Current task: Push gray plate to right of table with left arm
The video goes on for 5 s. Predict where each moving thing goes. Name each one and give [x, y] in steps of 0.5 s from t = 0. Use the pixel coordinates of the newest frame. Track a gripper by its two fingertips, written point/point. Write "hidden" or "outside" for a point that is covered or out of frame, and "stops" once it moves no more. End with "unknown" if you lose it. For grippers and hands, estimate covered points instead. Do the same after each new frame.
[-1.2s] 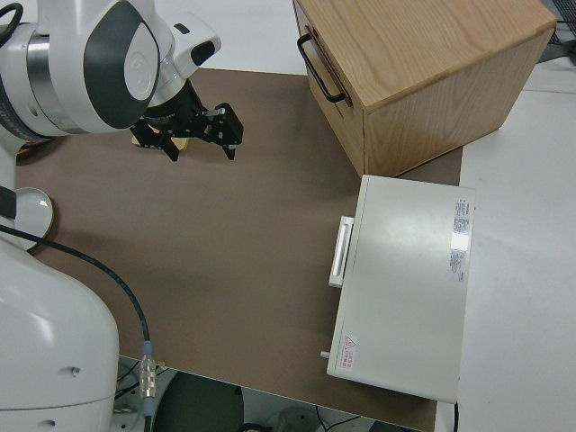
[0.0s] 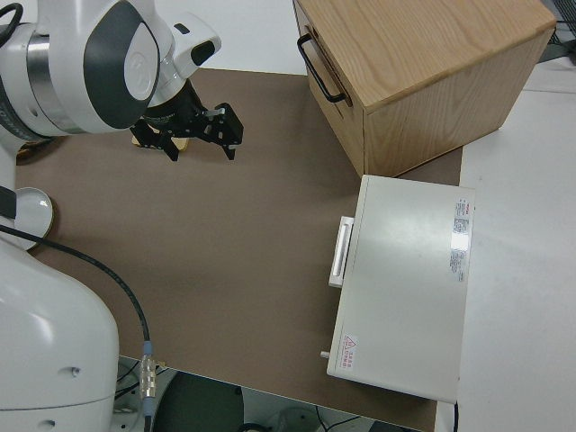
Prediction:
gray plate: [21, 220] [21, 220] [21, 220] [19, 220] [16, 220] [27, 222] [53, 223] [113, 223] [157, 227] [173, 235] [176, 236]
left gripper: outside outside outside outside outside outside [25, 236]/[25, 219] [85, 238]/[86, 221] [130, 243]/[131, 226] [147, 250]/[150, 234] [155, 244]/[159, 233]

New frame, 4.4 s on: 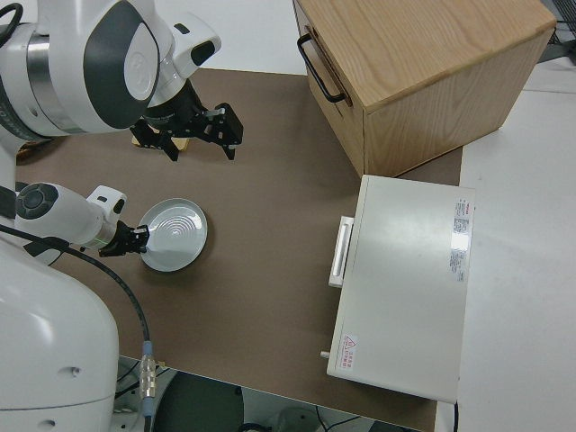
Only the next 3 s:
left gripper: [146, 251]/[148, 234] [153, 245]/[157, 233] [136, 231]/[140, 223] [83, 204]/[85, 196] [43, 184]/[45, 177] outside outside

